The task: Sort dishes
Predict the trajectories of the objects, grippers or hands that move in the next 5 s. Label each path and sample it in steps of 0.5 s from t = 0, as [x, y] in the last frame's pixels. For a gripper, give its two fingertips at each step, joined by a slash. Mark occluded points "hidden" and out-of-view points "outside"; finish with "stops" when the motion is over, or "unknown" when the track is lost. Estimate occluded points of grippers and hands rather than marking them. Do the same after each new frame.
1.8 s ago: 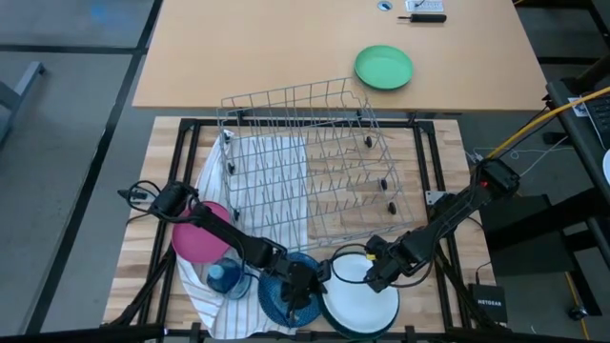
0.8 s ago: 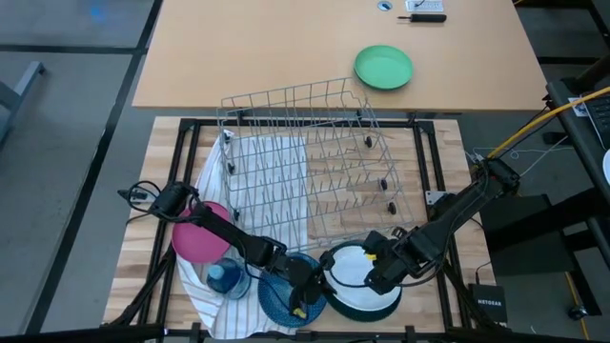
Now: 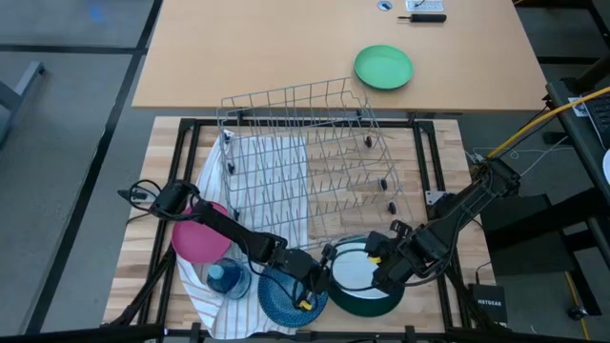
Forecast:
robot's right gripper: [378, 258]/[378, 258] [378, 291]/[378, 290] [375, 304]/[375, 303] [374, 306]/[374, 294] [369, 305]/[369, 292] [368, 298]/[368, 296] [366, 298]/[366, 296] [361, 299]/[361, 296] [363, 303]/[362, 296] [370, 302]/[369, 294] [374, 280]/[374, 272]

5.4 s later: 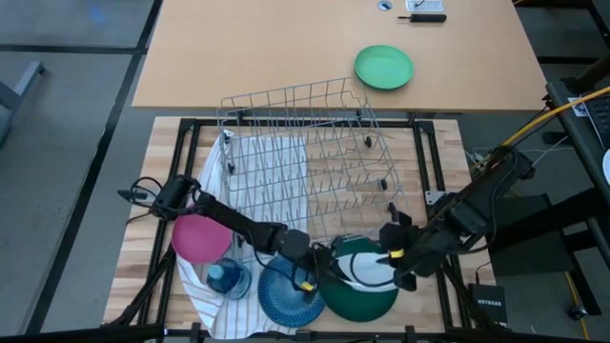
white plate: [371, 272] [381, 264] [388, 231] [381, 185] [347, 117] [328, 109] [327, 110] [318, 109] [319, 117] stops
robot's left gripper: [353, 288]/[353, 288] [360, 269]/[360, 269] [365, 232]/[365, 232] [363, 187]/[363, 187] [344, 123]/[344, 123] [327, 101]/[327, 101] [323, 97]/[323, 97] [314, 97]/[314, 97] [316, 108]/[316, 108] [316, 111]/[320, 109] [312, 116]/[321, 114]
robot's right gripper: [377, 262]/[377, 254] [386, 239]/[387, 231] [401, 202]/[401, 195] [415, 160]/[416, 153] [411, 162]/[414, 154] [406, 165]/[409, 157] stops

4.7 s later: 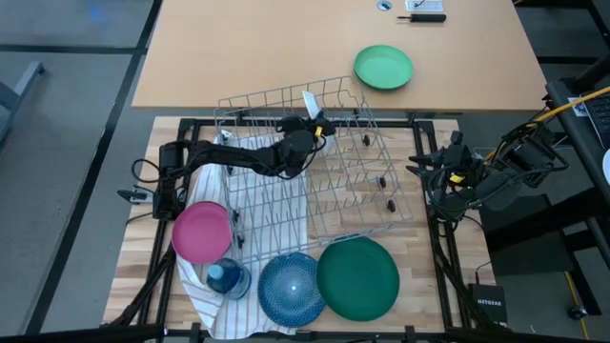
robot's left gripper: [316, 113]/[323, 111] [311, 118]/[321, 117] [312, 126]/[322, 127] [351, 198]/[355, 210] [344, 263]/[341, 274] [329, 284]/[324, 292] [324, 292]/[318, 299] stops
robot's right gripper: [405, 167]/[408, 160] [406, 167]/[408, 160] [406, 168]/[408, 161] [402, 177]/[404, 170] [391, 201]/[393, 194] [373, 250]/[374, 243] [369, 313]/[368, 306] [369, 326]/[368, 318] [368, 326]/[367, 318] [366, 323]/[365, 316] [363, 318]/[362, 316]

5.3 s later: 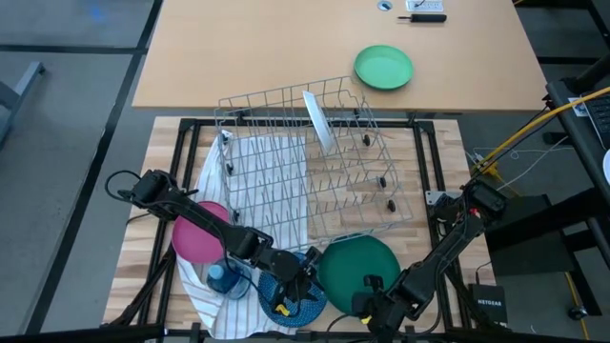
dark green plate: [359, 276] [355, 279] [350, 279] [348, 278] [347, 278] [347, 277] [349, 278] [353, 280] [358, 282] [364, 269] [374, 233]
pale pink plate: hidden [355, 266] [354, 264] [353, 262] [351, 260] [349, 256] stops
robot's left gripper: [324, 291]/[318, 299] [325, 292]/[319, 300] [321, 301]/[315, 309] [325, 294]/[319, 301] [323, 296]/[317, 303] [324, 293]/[321, 296] [322, 295]/[322, 295] [322, 296]/[322, 296] [324, 299]/[324, 299] [334, 312]/[334, 312] [349, 298]/[349, 298]
robot's right gripper: [362, 318]/[362, 317] [356, 324]/[356, 324] [347, 316]/[347, 316] [345, 317]/[345, 316] [342, 314]/[343, 313] [342, 314]/[342, 313] [345, 319]/[345, 319] [345, 323]/[345, 320] [347, 326]/[347, 316] [360, 308]/[359, 297] [388, 275]/[385, 263]

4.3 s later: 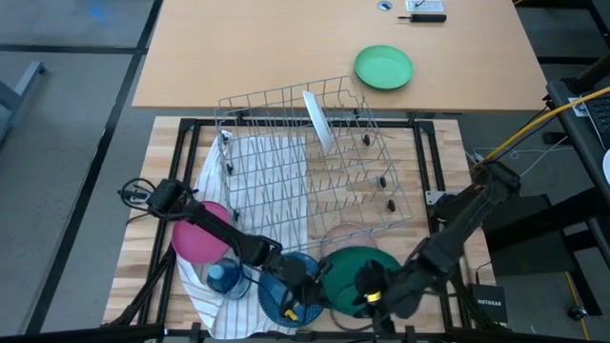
dark green plate: [360, 283] [370, 248] [379, 212] [385, 173] [356, 111] [335, 101] [335, 107] [334, 113] [333, 118] stops
robot's left gripper: [332, 306]/[332, 306] [343, 312]/[343, 312] [362, 256]/[362, 256] [366, 185]/[366, 185] [350, 115]/[350, 115] [332, 97]/[332, 97] [331, 98]/[331, 98] [331, 103]/[333, 103] stops
robot's right gripper: [354, 316]/[353, 305] [376, 292]/[374, 280] [406, 247]/[402, 234] [415, 204]/[414, 190] [418, 193]/[418, 179] [417, 189]/[417, 175] [417, 189]/[417, 176] [417, 189]/[417, 176] [417, 189]/[417, 176] [411, 185]/[413, 173] [393, 190]/[398, 180]

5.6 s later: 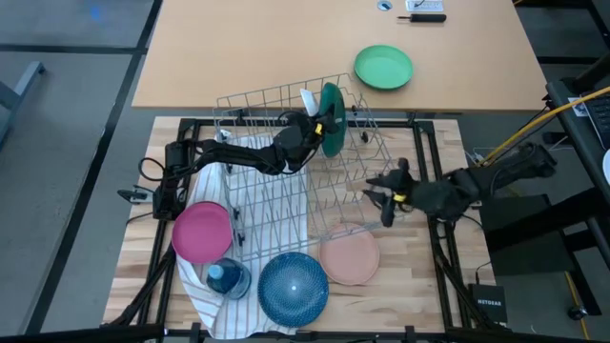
robot's right gripper: [363, 190]/[366, 182] [342, 166]/[345, 159] [333, 161]/[336, 154] [335, 153]/[338, 147] [331, 159]/[333, 153] [331, 155]/[334, 149] [332, 150]/[336, 144] [335, 152]/[340, 147] [343, 134]/[349, 130] [341, 123]/[346, 119] [339, 124]/[345, 120]

